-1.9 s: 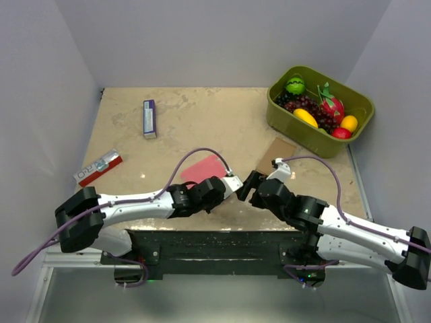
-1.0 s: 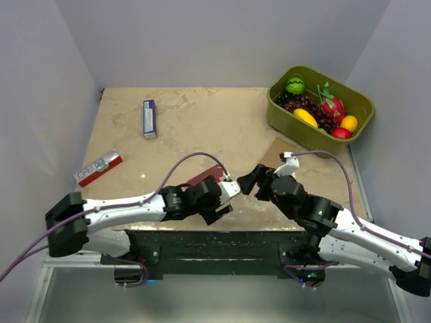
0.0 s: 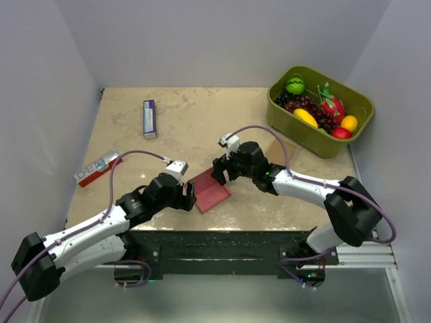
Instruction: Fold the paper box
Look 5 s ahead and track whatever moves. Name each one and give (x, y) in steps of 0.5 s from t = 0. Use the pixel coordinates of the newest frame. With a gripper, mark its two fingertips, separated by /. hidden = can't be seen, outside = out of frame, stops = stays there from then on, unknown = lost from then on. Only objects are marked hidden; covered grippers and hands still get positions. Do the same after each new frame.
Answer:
pink paper box: (209, 190) (209, 190) (209, 189) (210, 188) (211, 186) (212, 185) (212, 187) (213, 191) (214, 196) (216, 198) (218, 195)
robot's left gripper: (178, 193)/(195, 198) (184, 192)/(191, 194) (186, 194)/(188, 195) (189, 190)/(189, 190) (195, 174)/(195, 174) (199, 178)/(199, 178) (199, 181)/(199, 181) (199, 185)/(199, 185) (200, 189)/(200, 189) stops
robot's right gripper: (212, 175)/(225, 163) (213, 173)/(220, 167) (215, 172)/(218, 169) (220, 171)/(220, 170) (227, 173)/(227, 173) (229, 177)/(229, 177) (229, 182)/(229, 182) (230, 186)/(230, 186) (231, 197)/(234, 197) (227, 204)/(242, 206) (224, 203)/(243, 202)

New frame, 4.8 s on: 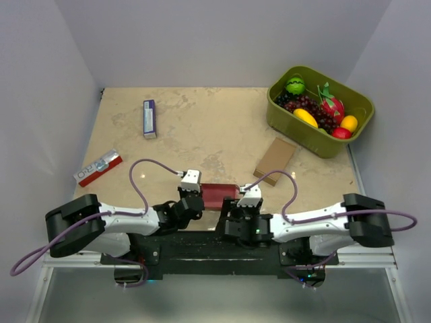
pink paper box: (218, 196) (218, 194) (222, 191) (224, 190) (224, 187) (225, 185) (223, 185) (221, 188) (217, 195) (217, 193) (214, 193)
robot's left gripper: (201, 191)/(201, 191) (201, 190)/(201, 190) (205, 190)/(205, 190) (205, 190)/(205, 190) (205, 189)/(205, 189) (206, 187)/(206, 187) (206, 180)/(206, 180) (206, 183)/(206, 183) (205, 194)/(205, 194) (200, 189)/(208, 192) (181, 173)/(200, 181)
robot's right gripper: (223, 204)/(243, 204) (230, 190)/(246, 188) (234, 178)/(248, 174) (234, 180)/(241, 176) (237, 176)/(238, 175) (237, 176)/(237, 176) (235, 182)/(235, 181) (234, 185)/(234, 185) (228, 197)/(228, 197) (224, 201)/(240, 196) (227, 186)/(248, 181)

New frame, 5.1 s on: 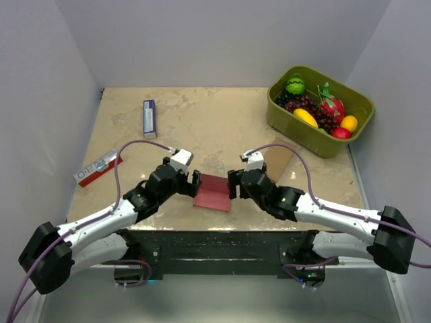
robot's left gripper: (182, 172)/(200, 181) (190, 174)/(199, 180) (195, 178)/(197, 179) (198, 178)/(198, 178) (199, 174)/(199, 174) (200, 176)/(200, 176) (201, 180)/(201, 180) (201, 183)/(201, 183) (203, 183)/(203, 183) (205, 183)/(205, 183) (205, 191)/(205, 191)
robot's right gripper: (228, 184)/(248, 179) (227, 184)/(241, 177) (230, 181)/(235, 178) (232, 179)/(232, 179) (230, 177)/(231, 177) (230, 178)/(230, 178) (230, 183)/(230, 183) (230, 186)/(230, 186) (232, 186)/(232, 186) (234, 187)/(234, 187) (232, 198)/(235, 199)

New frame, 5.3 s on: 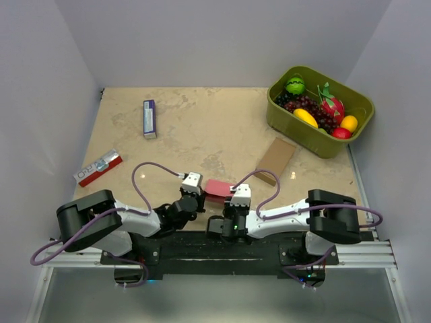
pink paper box: (220, 191) (221, 192) (220, 192) (219, 194) (217, 200) (217, 204) (215, 210) (215, 213) (215, 216) (218, 220) (218, 221)
robot's left gripper: (206, 192)/(206, 192) (205, 192)/(205, 192) (205, 192)/(205, 192) (200, 194)/(205, 195) (188, 203)/(200, 207) (187, 202)/(200, 207) (191, 189)/(204, 192) (195, 203)/(206, 207) (201, 208)/(206, 210) stops
robot's right gripper: (232, 204)/(240, 205) (227, 212)/(246, 210) (216, 185)/(230, 184) (212, 188)/(222, 187) (211, 190)/(220, 190) (215, 191)/(223, 191) (216, 194)/(224, 194) (217, 195)/(225, 196) (215, 195)/(226, 196) (223, 209)/(241, 209) (226, 215)/(240, 218)

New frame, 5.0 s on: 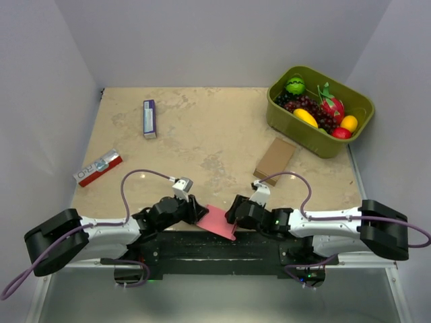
pink paper box: (218, 221) (217, 222) (212, 223) (209, 223) (210, 222) (211, 220) (212, 218) (212, 218) (213, 218) (218, 214) (212, 213)
robot's left gripper: (204, 208)/(207, 210) (204, 207)/(208, 208) (201, 206)/(206, 207) (194, 206)/(205, 210) (196, 209)/(205, 212) (192, 196)/(208, 201) (172, 153)/(192, 159) (163, 159)/(184, 167) stops
robot's right gripper: (226, 215)/(241, 218) (232, 218)/(244, 222) (227, 222)/(233, 225) (226, 222)/(230, 224) (224, 217)/(231, 219) (222, 200)/(242, 200) (212, 218)/(230, 204) (205, 236)/(218, 220) (207, 229)/(215, 220) (215, 223)/(217, 221) (212, 213)/(213, 212)

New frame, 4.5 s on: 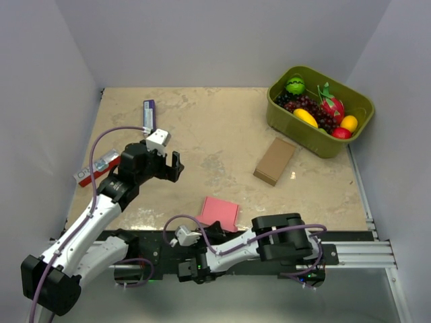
pink paper box: (219, 214) (212, 213) (208, 212) (209, 211) (210, 209) (211, 207) (209, 208) (208, 209) (208, 209) (210, 211) (212, 210)
robot's left gripper: (163, 158)/(183, 166) (163, 158)/(183, 167) (165, 159)/(185, 168) (166, 160)/(185, 169) (166, 160)/(185, 169) (166, 161)/(185, 169) (171, 164)/(189, 173) (177, 173)/(193, 180) (181, 187)/(195, 191) (182, 195)/(196, 198) (185, 199)/(197, 201)
robot's right gripper: (216, 222)/(217, 221) (212, 212)/(212, 211) (209, 212)/(209, 212) (204, 221)/(209, 212) (199, 205)/(207, 198) (207, 208)/(212, 203) (206, 211)/(224, 200) (222, 209)/(240, 210) (221, 211)/(235, 215) (226, 212)/(230, 213) (230, 213)/(230, 213)

